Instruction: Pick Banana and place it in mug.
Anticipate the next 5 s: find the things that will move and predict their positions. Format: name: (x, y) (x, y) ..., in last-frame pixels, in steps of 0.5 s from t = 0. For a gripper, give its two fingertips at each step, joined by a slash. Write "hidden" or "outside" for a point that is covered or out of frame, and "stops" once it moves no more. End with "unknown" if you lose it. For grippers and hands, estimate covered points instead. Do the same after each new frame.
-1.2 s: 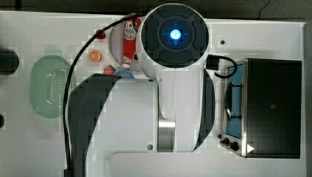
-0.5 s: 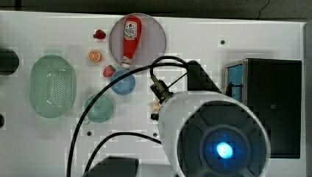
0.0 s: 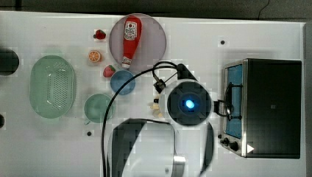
peeled yellow toy banana: (158, 106) (158, 106) (158, 106) (157, 104) hidden hidden (160, 110) hidden (81, 117) hidden hidden
gripper: (180, 111)/(163, 91) (174, 117)/(159, 100) (175, 116)/(161, 101) (169, 113)/(156, 100) (164, 106)/(157, 99) (166, 108)/(159, 101) (174, 107)/(165, 98) (162, 107)/(150, 95) (101, 120)/(91, 111) (71, 123)/(62, 114) (93, 121)/(87, 112)

